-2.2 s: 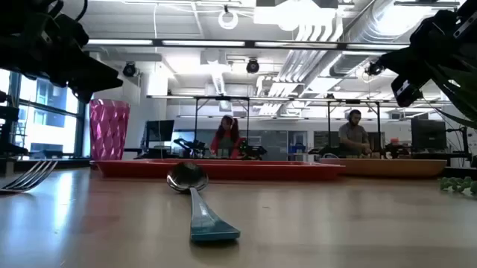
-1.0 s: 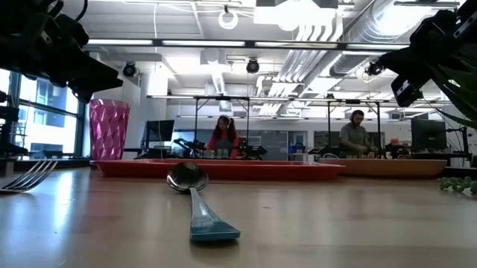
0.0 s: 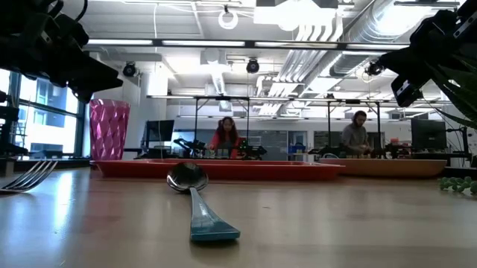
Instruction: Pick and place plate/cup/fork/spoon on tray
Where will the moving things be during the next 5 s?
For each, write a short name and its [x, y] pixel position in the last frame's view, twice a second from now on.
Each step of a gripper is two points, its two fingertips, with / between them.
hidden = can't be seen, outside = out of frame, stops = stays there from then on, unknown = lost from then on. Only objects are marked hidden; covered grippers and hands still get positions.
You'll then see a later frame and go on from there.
robot's left gripper: [121, 84]/[117, 77] [124, 79]/[122, 69] [130, 63]/[129, 50] [130, 45]/[128, 32] [128, 35]/[125, 16] [128, 10]/outside [124, 25]/[131, 16] [128, 49]/[138, 43] [127, 80]/[139, 78] [125, 97]/[137, 97] [123, 110]/[135, 111]
robot's right gripper: [381, 60]/[380, 61] [381, 60]/[381, 62] [381, 60]/[381, 61] [381, 60]/[380, 61] [380, 61]/[380, 62] [366, 68]/[366, 69] [366, 54]/[366, 56] stops

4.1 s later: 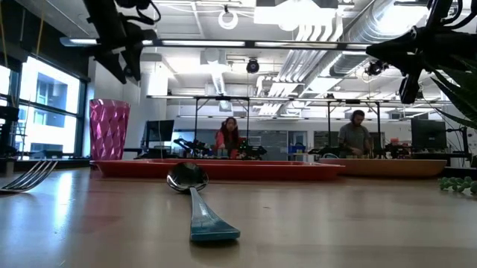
pink faceted cup: [109, 133] [109, 133] [109, 133] [112, 129] [130, 110] [151, 95] [172, 93] [170, 124] [171, 134] stops
robot's left gripper: [126, 84]/[138, 82] [125, 100]/[137, 100] [124, 112]/[134, 113] [124, 112]/[124, 112] [131, 102]/[131, 102] [170, 62]/[171, 62] [177, 74]/[177, 74] [178, 107]/[178, 107] [178, 113]/[179, 113] [178, 113]/[179, 113] [180, 101]/[182, 100]

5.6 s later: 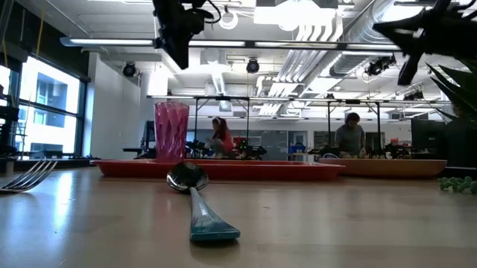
orange plate: [382, 167] [382, 167] [382, 167] [382, 167] [382, 167] [382, 167] [383, 167] [383, 167] [388, 156] [375, 130] [339, 90]
robot's left gripper: [183, 68]/[185, 67] [181, 36]/[183, 34] [181, 43]/[183, 42] [161, 69]/[164, 67] [155, 73]/[157, 71] stops
robot's right gripper: [374, 24]/[374, 25] outside/[380, 7] [372, 31]/[374, 39] [380, 91]/[382, 96] [375, 127]/[379, 129] [371, 152]/[375, 152] [375, 171]/[378, 169] [381, 174]/[382, 174] [377, 159]/[377, 159] [352, 115]/[352, 115] [321, 71]/[321, 71]

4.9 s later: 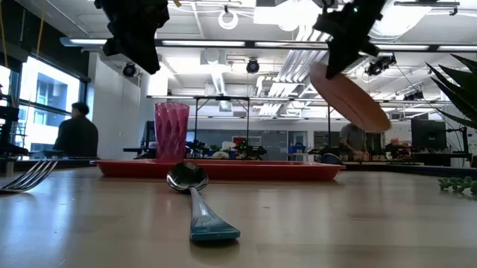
orange plate: [350, 98] [299, 61] [273, 88] [247, 115] [230, 135] [227, 141] [223, 148] [221, 151] [221, 154] [218, 162] [218, 162]
robot's left gripper: [154, 74]/[157, 72] [154, 74]/[156, 71] [151, 60]/[154, 57] [151, 60]/[154, 57] [151, 60]/[154, 57] [151, 60]/[154, 57] [151, 60]/[154, 57] [151, 60]/[154, 57] [151, 60]/[154, 57] [152, 61]/[154, 58] [153, 65]/[156, 64]
robot's right gripper: [327, 79]/[327, 79] [291, 47]/[291, 47] [273, 87]/[273, 87] [268, 124]/[268, 124] [261, 135]/[261, 135] [264, 156]/[264, 156] [257, 156]/[257, 156] [256, 156]/[256, 156] [257, 157]/[255, 155] [252, 142]/[249, 141] [229, 74]/[230, 75]

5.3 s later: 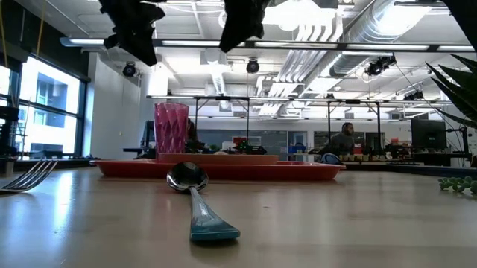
robot's left gripper: [153, 66]/[155, 65] [158, 79]/[164, 78] [158, 102]/[163, 101] [159, 112]/[163, 111] [162, 111]/[162, 111] [159, 111]/[159, 111] [157, 111]/[157, 111] [156, 111]/[158, 111] [155, 111]/[159, 111] [154, 107]/[158, 108] [157, 77]/[161, 76]
robot's right gripper: [221, 47]/[223, 50] [221, 40]/[224, 43] [222, 40]/[224, 44] [222, 40]/[224, 44] [222, 40]/[224, 44] [222, 41]/[224, 44] [222, 40]/[224, 44] [222, 41]/[224, 44] [222, 41]/[224, 44] [222, 41]/[224, 44] [244, 52]/[247, 55]

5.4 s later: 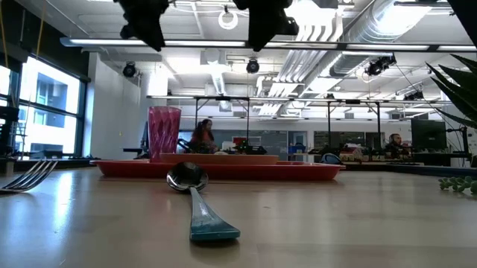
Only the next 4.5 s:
robot's left gripper: [160, 51]/[163, 47] [144, 55]/[147, 51] [143, 51]/[145, 46] [142, 51]/[145, 46] [142, 52]/[144, 48] [142, 52]/[145, 48] [142, 53]/[145, 48] [151, 48]/[154, 44] stops
robot's right gripper: [252, 46]/[256, 51] [256, 70]/[260, 73] [277, 100]/[279, 100] [276, 106]/[278, 105] [302, 125]/[303, 124] [289, 119]/[292, 120] [268, 110]/[274, 113] [257, 129]/[262, 132] [257, 153]/[262, 155] [259, 161]/[261, 162]

